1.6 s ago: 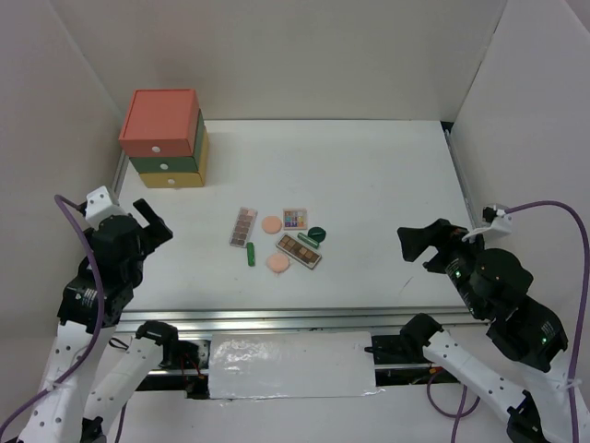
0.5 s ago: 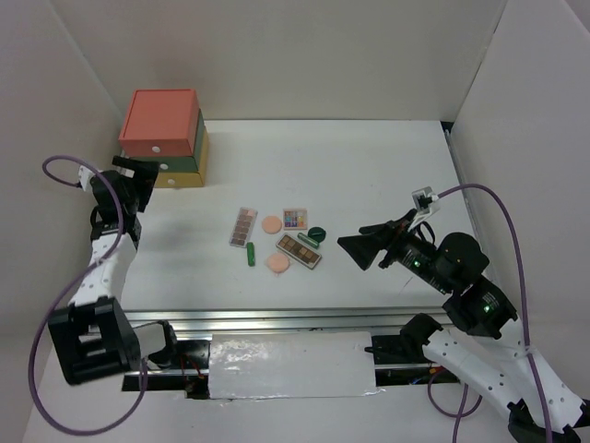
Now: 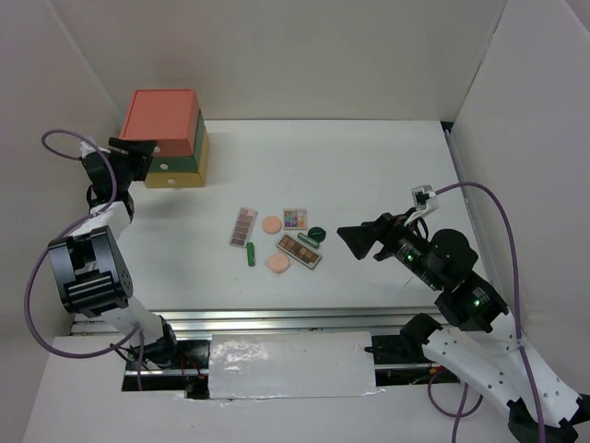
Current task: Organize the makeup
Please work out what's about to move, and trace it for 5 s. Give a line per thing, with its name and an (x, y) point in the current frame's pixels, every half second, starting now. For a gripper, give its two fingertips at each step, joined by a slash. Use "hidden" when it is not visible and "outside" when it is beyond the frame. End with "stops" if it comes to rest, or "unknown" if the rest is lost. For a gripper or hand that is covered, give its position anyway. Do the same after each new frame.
coral red drawer: (162, 126) (162, 129) (161, 131) (159, 145) (159, 154) stops
robot's left gripper: (151, 157)/(154, 140) (154, 152)/(156, 143) (154, 153)/(155, 147) (153, 173)/(154, 167) (152, 189)/(156, 171) (170, 201)/(184, 181) (237, 245)/(267, 239) (233, 258)/(262, 253) (243, 256)/(255, 254) (251, 232)/(259, 231) (164, 141)/(170, 135)
robot's right gripper: (338, 225)/(361, 221) (337, 220)/(361, 217) (336, 219)/(360, 217) (339, 220)/(363, 216) (341, 221)/(364, 217) (338, 223)/(361, 220) (340, 226)/(365, 226) (343, 237)/(369, 236) (343, 240)/(368, 239) stops

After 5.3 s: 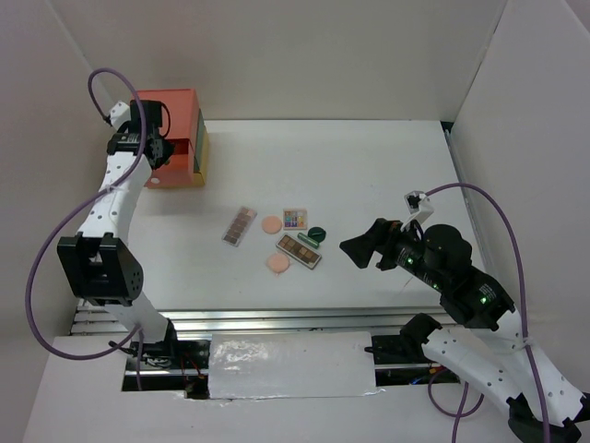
robot's left gripper: (157, 159)/(163, 153) (150, 161)/(174, 137) (283, 215)/(314, 208) (294, 229)/(321, 219) (296, 234)/(317, 225) (298, 235)/(313, 229) (300, 235)/(308, 232) (302, 236)/(307, 234) (301, 223)/(307, 220) (192, 152)/(197, 146) (140, 158)/(148, 146)
robot's right gripper: (340, 240)/(365, 239) (341, 237)/(366, 235) (371, 215)/(401, 221) (372, 224)/(402, 230) (369, 228)/(399, 233) stops

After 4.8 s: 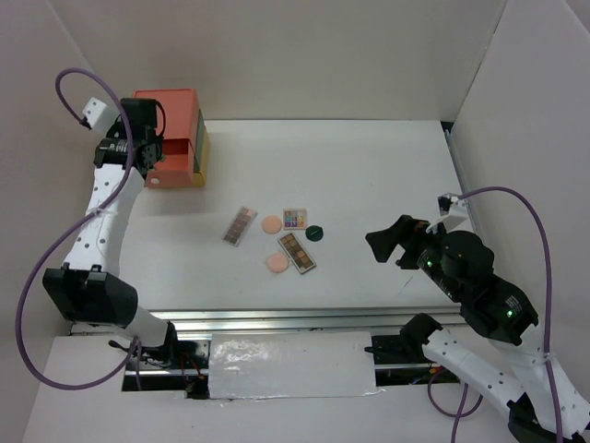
coral red drawer: (159, 156) (159, 156) (159, 156) (160, 150) (161, 144) (161, 137) (162, 129) stops
robot's left gripper: (144, 150)/(148, 144) (131, 163)/(149, 135) (139, 207)/(146, 191) (155, 201)/(160, 191) (153, 182)/(158, 173) (155, 169)/(160, 161) (160, 169)/(165, 159) (158, 166)/(167, 151) (162, 192)/(171, 173) (161, 187)/(168, 169) (160, 178)/(165, 164)
robot's right gripper: (367, 231)/(396, 235) (366, 231)/(396, 234) (361, 231)/(390, 234) (357, 233)/(385, 234) (352, 231)/(380, 233) (343, 230)/(371, 231) (337, 229)/(366, 229) (338, 228)/(368, 228) (337, 229)/(366, 228) (329, 230)/(357, 227) (325, 231)/(353, 226)

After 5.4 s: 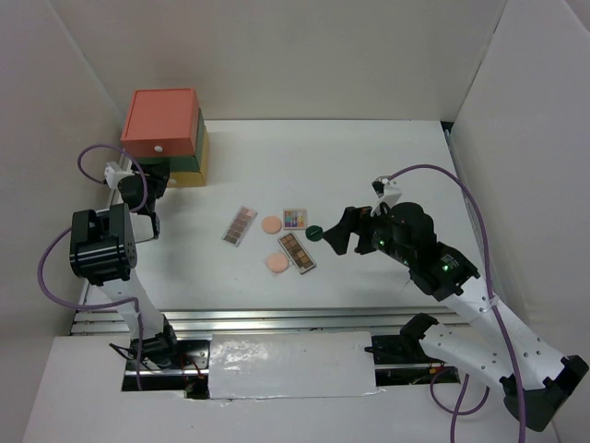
green drawer: (168, 146) (168, 145) (167, 153) (165, 168) (166, 180) stops
robot's left gripper: (161, 174)/(165, 161) (163, 167)/(165, 160) (163, 171)/(165, 165) (162, 192)/(163, 186) (154, 210)/(163, 189) (156, 216)/(165, 193) (180, 218)/(201, 200) (177, 246)/(203, 231) (183, 250)/(210, 237) stops
robot's right gripper: (324, 231)/(352, 226) (323, 232)/(351, 227) (322, 232)/(350, 226) (320, 232)/(346, 226) (315, 233)/(342, 228) (307, 239)/(335, 236) (294, 252)/(321, 246) (290, 261)/(317, 253) (273, 268)/(297, 257) (266, 265)/(288, 255) (258, 266)/(282, 254)

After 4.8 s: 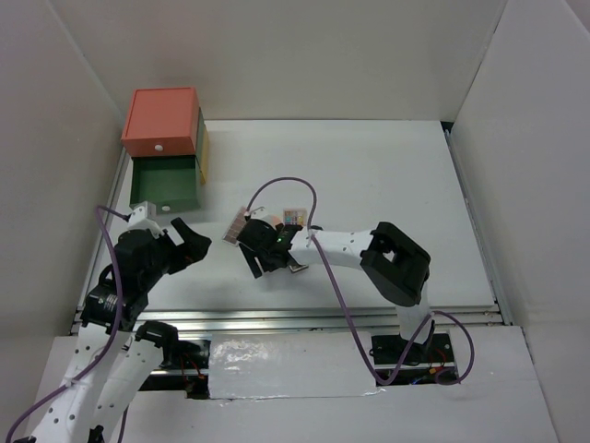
peach powder puff: hidden (271, 264) hidden (238, 275) (239, 261) (239, 256) hidden hidden (176, 189) (173, 184) hidden
robot's left gripper: (183, 250)/(210, 238) (182, 251)/(209, 239) (183, 251)/(210, 239) (223, 247)/(239, 241) (228, 249)/(240, 244) (229, 249)/(239, 243) (234, 244)/(235, 243) (219, 230)/(221, 229) (150, 169)/(151, 167) (136, 179)/(156, 152) (221, 163)/(253, 153)
robot's right gripper: (260, 267)/(285, 255) (256, 268)/(277, 258) (267, 269)/(267, 269) (236, 275)/(236, 275) (235, 258)/(235, 258) (237, 253)/(237, 253) (236, 254)/(237, 252) (234, 259)/(254, 237) (264, 257)/(287, 238) (277, 259)/(300, 239) (297, 249)/(323, 234)

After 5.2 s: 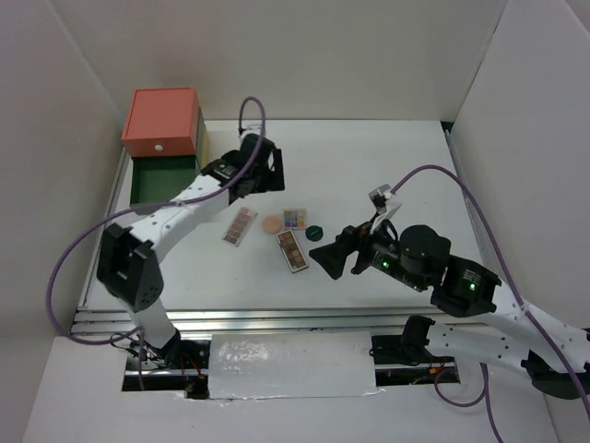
peach powder puff: (271, 224) (271, 224) (271, 224) (271, 224) (234, 205) (164, 170) (163, 189) stops
robot's left gripper: (246, 184)/(277, 181) (252, 210)/(281, 211) (256, 218)/(279, 218) (266, 222)/(275, 222) (259, 199)/(265, 198) (153, 170)/(165, 161) (164, 178)/(190, 160) (311, 212)/(341, 220) (307, 219)/(333, 229) (309, 224)/(328, 232) (312, 230)/(315, 231)
robot's right gripper: (308, 249)/(334, 235) (316, 253)/(341, 240) (316, 255)/(341, 242) (317, 255)/(342, 243) (317, 255)/(342, 243) (318, 257)/(343, 245) (318, 255)/(344, 244) (371, 231)/(393, 236) (369, 235)/(392, 239) stops

